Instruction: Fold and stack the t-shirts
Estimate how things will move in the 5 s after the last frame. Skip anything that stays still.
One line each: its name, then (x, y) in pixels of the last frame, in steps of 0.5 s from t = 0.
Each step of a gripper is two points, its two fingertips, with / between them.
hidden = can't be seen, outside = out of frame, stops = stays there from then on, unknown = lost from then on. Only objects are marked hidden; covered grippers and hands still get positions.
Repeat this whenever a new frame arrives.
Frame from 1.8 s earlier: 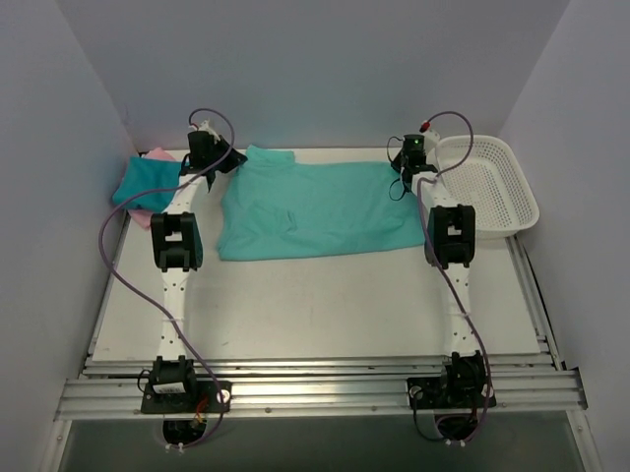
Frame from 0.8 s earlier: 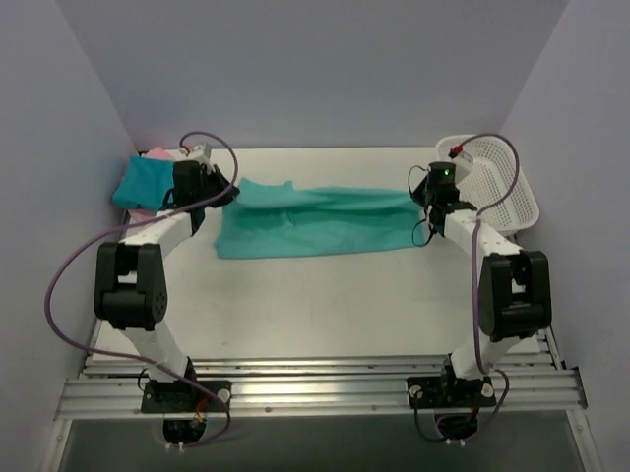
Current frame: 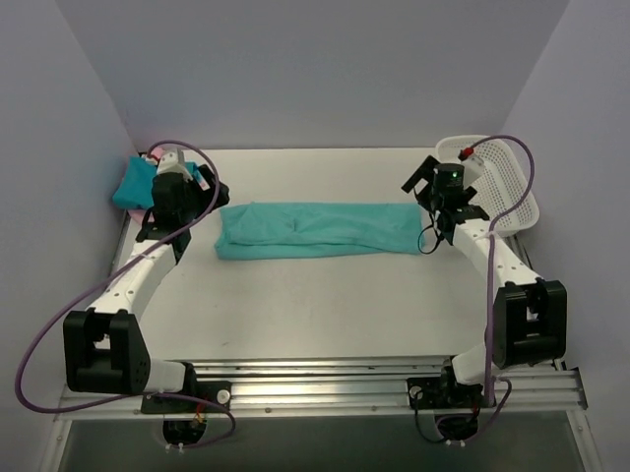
robot's left gripper: (200, 199)/(227, 188) (229, 239)/(254, 227) (246, 246)/(250, 243) (243, 217)/(243, 217) (274, 168)/(276, 167) (265, 160)/(282, 149) (274, 258)/(298, 248) (303, 291)/(328, 282) (307, 308)/(331, 296) (304, 315)/(328, 303) (315, 296)/(335, 283)
robot's right gripper: (409, 182)/(437, 203) (395, 202)/(401, 206) (388, 218)/(390, 219) (376, 253)/(377, 253) (294, 299)/(295, 299) (268, 274)/(303, 273) (363, 245)/(398, 254) (359, 267)/(390, 275) (353, 276)/(383, 284) (352, 273)/(372, 278) (357, 276)/(372, 280)

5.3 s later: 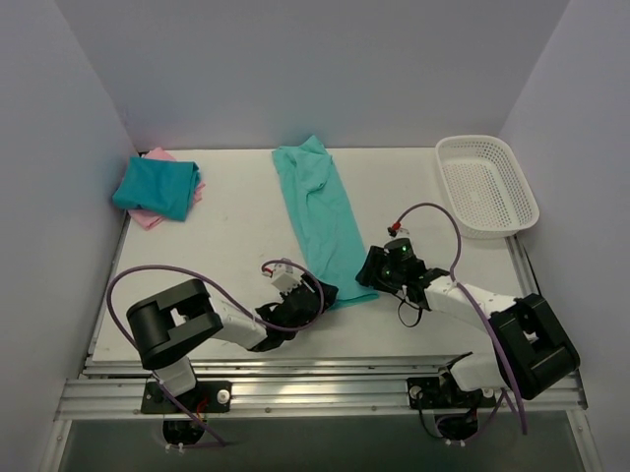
light turquoise t-shirt: (324, 224) (326, 224) (324, 228) (313, 240) (308, 246) (313, 242) (313, 243) (315, 252) (311, 256) (302, 240) (300, 236)
robot's left gripper: (322, 297)/(336, 288) (336, 297)/(336, 297) (324, 302)/(324, 302) (287, 308)/(287, 308) (285, 318)/(285, 318) (292, 315)/(292, 315) (292, 315)/(292, 315) (302, 329)/(302, 329) (299, 328)/(299, 328) (268, 288)/(268, 288) (276, 254)/(276, 254)
robot's right gripper: (358, 278)/(372, 281) (361, 284)/(372, 287) (363, 291)/(364, 292) (346, 288)/(374, 295) (329, 323)/(353, 326) (338, 323)/(346, 325) (341, 322)/(343, 322) (347, 329)/(349, 329) (350, 321)/(352, 321) (339, 282)/(341, 282) (330, 252)/(332, 252)

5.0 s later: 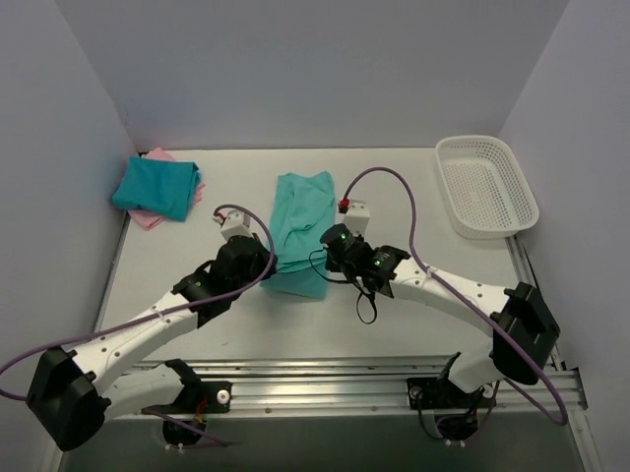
light turquoise t-shirt: (300, 236) (301, 229) (301, 221) (299, 212) (297, 206) (297, 206) (297, 206) (297, 205) (306, 200) (320, 192) (331, 187)
robot's left gripper: (275, 256)/(275, 256) (288, 228)/(288, 228) (285, 224)/(285, 224) (283, 213)/(283, 213) (276, 204)/(293, 194) (247, 152)/(264, 141) (253, 209)/(270, 198) (251, 201)/(269, 191) (252, 206)/(270, 196) (254, 215)/(272, 205) (255, 220)/(273, 210)
robot's right gripper: (331, 253)/(333, 253) (333, 234)/(335, 234) (327, 221)/(329, 221) (327, 220)/(329, 220) (314, 216)/(343, 219) (319, 200)/(350, 206) (282, 200)/(283, 200) (271, 208)/(273, 209) (293, 203)/(294, 203) (307, 184)/(308, 185) (316, 158)/(334, 169)

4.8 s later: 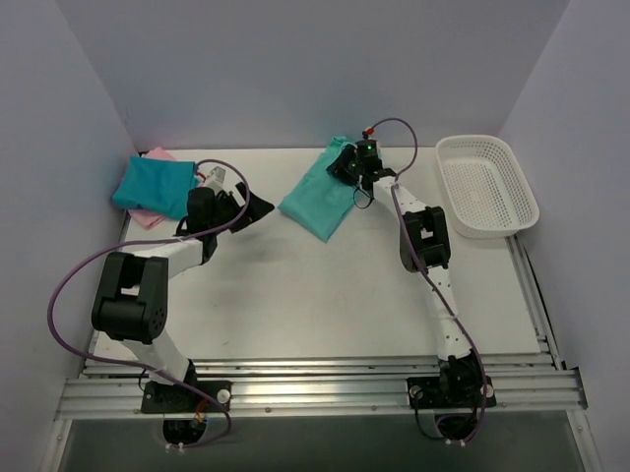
light turquoise t-shirt: (330, 188) (333, 187) (333, 187) (333, 187) (334, 187) (328, 196) (325, 207) (324, 215) (321, 222) (321, 226) (321, 228)
robot's left gripper: (254, 216)/(272, 206) (264, 216)/(281, 207) (279, 219)/(295, 209) (284, 212)/(298, 198) (287, 206)/(291, 203) (286, 212)/(289, 210) (300, 231)/(303, 229) (298, 251)/(299, 250) (294, 254)/(294, 254) stops
robot's right gripper: (326, 170)/(333, 175) (303, 154)/(324, 163) (346, 150)/(372, 157) (336, 193)/(364, 196) (341, 211)/(368, 213) (351, 230)/(380, 233) (329, 295)/(359, 300) (331, 279)/(360, 289) (327, 268)/(352, 281) (331, 277)/(336, 281) (342, 290)/(344, 291)

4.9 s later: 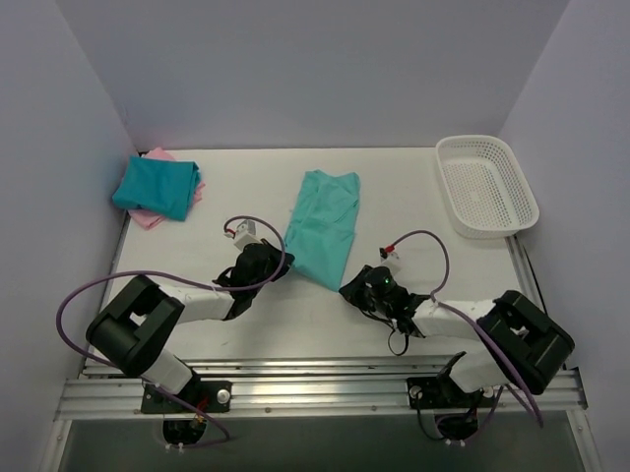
light turquoise t-shirt: (322, 227) (318, 231) (316, 234) (318, 234) (318, 235) (320, 236) (327, 245) (314, 254) (311, 237) (307, 225) (308, 212)
robot's left gripper: (292, 256)/(292, 256) (292, 256)/(292, 255) (294, 266)/(295, 265) (297, 267)/(298, 267) (296, 267)/(296, 267) (296, 270)/(297, 270) (299, 273)/(299, 273) (290, 281)/(290, 281) (290, 267)/(291, 267) (285, 219)/(285, 219) (283, 194)/(283, 194)
robot's right gripper: (341, 290)/(343, 291) (329, 276)/(356, 287) (325, 300)/(351, 312) (330, 298)/(352, 309) (334, 282)/(352, 291) (334, 286)/(341, 289) (340, 296)/(341, 297) (342, 295)/(344, 296) (337, 260)/(339, 260) (332, 216)/(333, 216) (329, 199)/(330, 199)

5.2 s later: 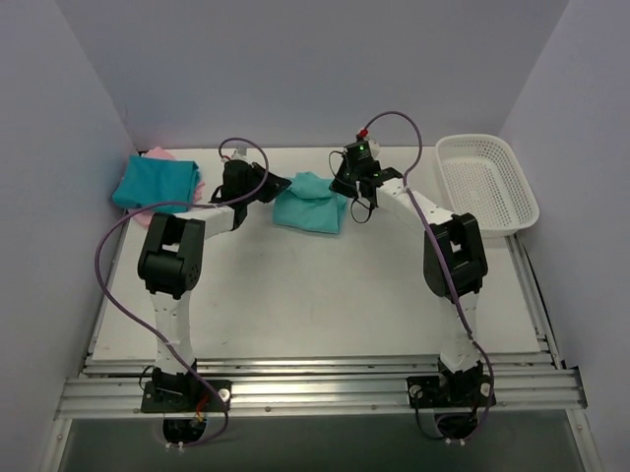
light turquoise t-shirt: (310, 204) (319, 181) (324, 169) (323, 169) (323, 169) (323, 169) (323, 168) (340, 168) (367, 176) (393, 190) (392, 190)
robot's left gripper: (290, 183)/(290, 183) (305, 141)/(314, 132) (293, 169)/(300, 154) (281, 167)/(287, 159) (286, 190)/(292, 182) (292, 199)/(298, 191) (295, 200)/(301, 192) (300, 202)/(306, 195) (306, 205)/(312, 199) (311, 211)/(318, 206) (310, 214)/(318, 209)
robot's right gripper: (331, 188)/(333, 188) (338, 168)/(341, 170) (369, 164)/(388, 185) (339, 122)/(361, 139) (343, 153)/(363, 168) (342, 159)/(353, 167) (344, 164)/(345, 164) (348, 146)/(350, 147) (382, 163)/(383, 164) (425, 174)/(434, 186) (411, 163)/(426, 182)

